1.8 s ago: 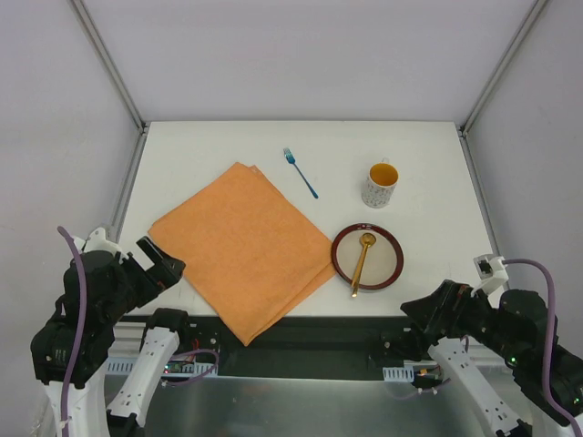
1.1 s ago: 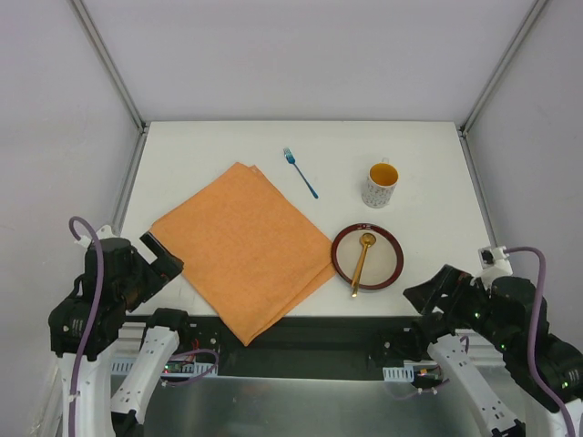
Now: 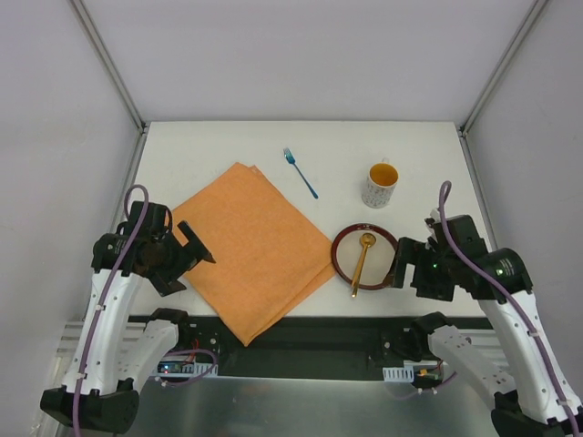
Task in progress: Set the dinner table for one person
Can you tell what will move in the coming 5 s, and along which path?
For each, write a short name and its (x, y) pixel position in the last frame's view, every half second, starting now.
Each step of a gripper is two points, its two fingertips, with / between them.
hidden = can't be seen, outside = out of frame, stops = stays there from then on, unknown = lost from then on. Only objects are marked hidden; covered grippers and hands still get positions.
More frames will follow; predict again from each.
gold spoon: (362, 263) (362, 263) (362, 263) (362, 263) (362, 263) (362, 263) (362, 263) (364, 264) (360, 251) (347, 222) (332, 198)
wooden spoon: (361, 260) (361, 260) (361, 260) (361, 260) (361, 260) (361, 260) (361, 260) (362, 261) (357, 249) (344, 219) (330, 196)
robot's left gripper: (185, 285)/(213, 260) (191, 282)/(217, 257) (196, 288)/(221, 263) (202, 270)/(228, 248) (200, 234)/(229, 219) (190, 229)/(211, 207) (193, 230)/(213, 208) (192, 236)/(212, 213) (194, 237)/(214, 213) (201, 239)/(223, 217) (202, 242)/(224, 221)
robot's right gripper: (385, 283)/(417, 292) (383, 282)/(416, 284) (369, 290)/(400, 293) (350, 264)/(381, 266) (340, 256)/(371, 255) (353, 259)/(385, 258) (348, 243)/(377, 247) (351, 249)/(373, 252) (364, 251)/(364, 251) (354, 213)/(354, 213) (326, 186)/(327, 186)

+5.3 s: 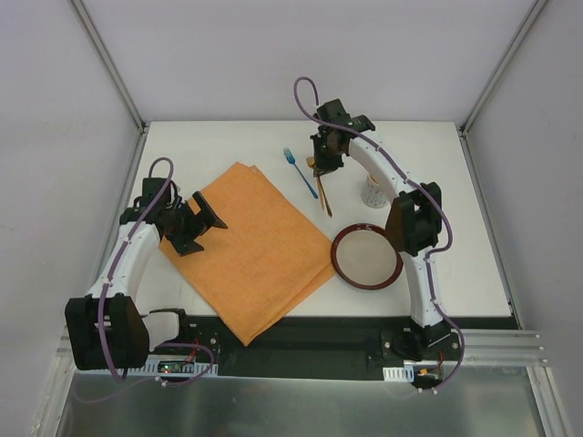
patterned mug with yellow interior: (380, 185) (380, 185) (380, 185) (380, 185) (380, 185) (380, 185) (380, 185) (380, 185) (377, 186) (391, 191) (429, 195)
gold spoon: (320, 185) (322, 205) (307, 170) (305, 168) (307, 178) stops
wooden spoon: (318, 184) (318, 203) (305, 169) (303, 168) (293, 178) stops
robot's left gripper: (203, 246)/(226, 225) (206, 245)/(230, 225) (207, 251)/(230, 232) (210, 254)/(234, 236) (210, 255)/(234, 237) (210, 247)/(234, 230) (218, 236)/(240, 217) (219, 231)/(241, 213) (225, 236)/(248, 219) (225, 240)/(249, 223) (231, 232)/(255, 216)
robot's right gripper: (317, 175)/(317, 175) (315, 197)/(316, 197) (304, 160)/(304, 160) (299, 159)/(299, 159) (294, 152)/(303, 149) (328, 135)/(343, 135) (391, 157)/(409, 159) (395, 173)/(411, 176) (391, 184)/(403, 186) (394, 184)/(395, 184) (446, 183)/(446, 183)

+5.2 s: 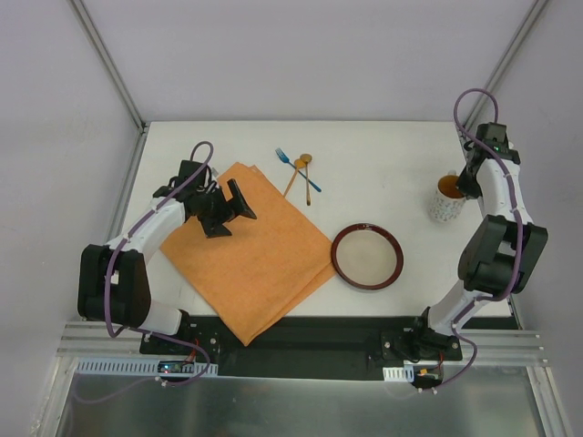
wooden spoon: (293, 178) (293, 178) (293, 178) (293, 178) (293, 178) (293, 178) (293, 178) (293, 178) (293, 178) (300, 179) (309, 181)
robot's left gripper: (232, 232)/(256, 216) (234, 234)/(257, 218) (233, 236)/(257, 221) (233, 235)/(257, 220) (234, 222)/(258, 208) (258, 189)/(283, 175) (285, 174)/(309, 166) (277, 186)/(301, 187) (285, 192)/(306, 197) (293, 197)/(295, 198) (308, 198)/(308, 198)
robot's right gripper: (467, 196)/(468, 196) (474, 199)/(475, 199) (475, 201)/(475, 202) (468, 199)/(478, 206) (475, 167)/(491, 179) (364, 179)/(379, 183) (326, 224)/(342, 224) (331, 233)/(347, 232) (327, 232)/(341, 231) (329, 235)/(344, 234) (332, 238)/(347, 237)

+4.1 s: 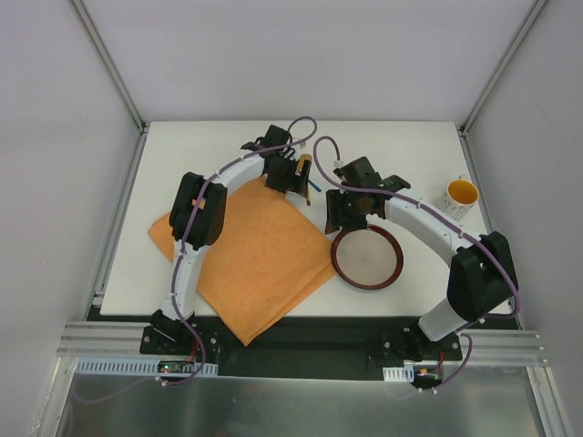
orange cloth placemat: (243, 251) (243, 251) (243, 251) (243, 251) (243, 251) (243, 251) (243, 250) (235, 235) (230, 231) stops
red-rimmed plate: (367, 257) (367, 257) (367, 257) (367, 257) (367, 257) (367, 257) (366, 256) (356, 250) (352, 246) stops
wooden spoon: (293, 178) (302, 179) (310, 181) (316, 181) stops
robot's left gripper: (286, 193)/(307, 197) (294, 198)/(294, 198) (313, 198)/(314, 198) (320, 194)/(321, 193) (297, 171)/(307, 169) (266, 236)/(267, 235) (245, 228)/(246, 228) (228, 208)/(228, 208) (198, 179)/(199, 179) (235, 172)/(252, 170) (253, 214)/(270, 213)
robot's right gripper: (327, 232)/(341, 231) (330, 236)/(344, 235) (332, 238)/(347, 237) (337, 243)/(351, 242) (333, 240)/(348, 239) (328, 239)/(342, 238) (327, 226)/(341, 225) (333, 222)/(347, 222) (334, 227)/(348, 226) (355, 248)/(378, 251) (370, 259)/(390, 264)

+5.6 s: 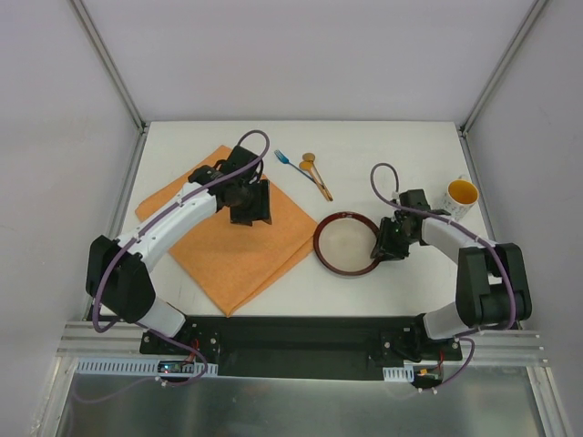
red-rimmed plate: (348, 244) (340, 234) (350, 213) (360, 210) (368, 203) (376, 191) (379, 188) stops
robot's left gripper: (253, 223)/(270, 221) (252, 224)/(269, 222) (250, 228)/(268, 227) (249, 231)/(266, 230) (250, 234)/(267, 233) (243, 246)/(260, 244) (240, 247)/(257, 245) (237, 176)/(269, 165) (222, 161)/(247, 134) (209, 172)/(221, 136) (224, 171)/(240, 136)
robot's right gripper: (371, 256)/(378, 258) (370, 240)/(370, 240) (383, 217)/(383, 217) (392, 217)/(392, 217) (404, 211)/(404, 211) (411, 196)/(412, 196) (411, 196)/(412, 196) (397, 207)/(414, 214) (366, 215)/(385, 219) (347, 231)/(366, 234) (349, 249)/(369, 251)

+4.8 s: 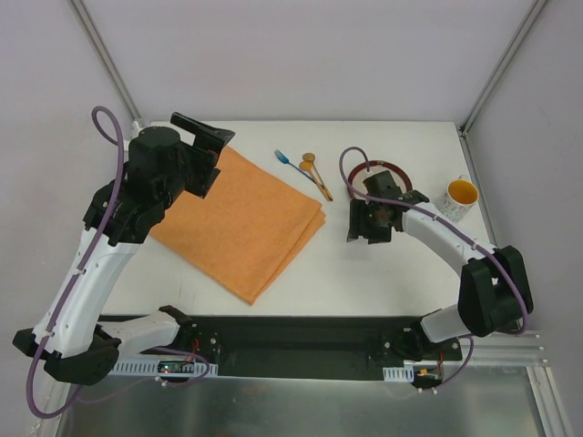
robot's left gripper: (217, 168)/(231, 132) (227, 172)/(244, 138) (229, 208)/(255, 185) (206, 249)/(240, 236) (192, 238)/(228, 228) (179, 236)/(206, 224) (183, 230)/(213, 219) (181, 221)/(203, 215) (205, 226)/(206, 226) (186, 229)/(218, 219) (198, 224)/(212, 221)
robot's right gripper: (349, 239)/(368, 241) (350, 251)/(370, 252) (351, 250)/(374, 250) (392, 286)/(423, 292) (375, 285)/(404, 289) (349, 247)/(377, 246) (344, 232)/(376, 233) (333, 240)/(364, 239) (341, 244)/(362, 244) (330, 246)/(360, 245) (335, 252)/(358, 250)

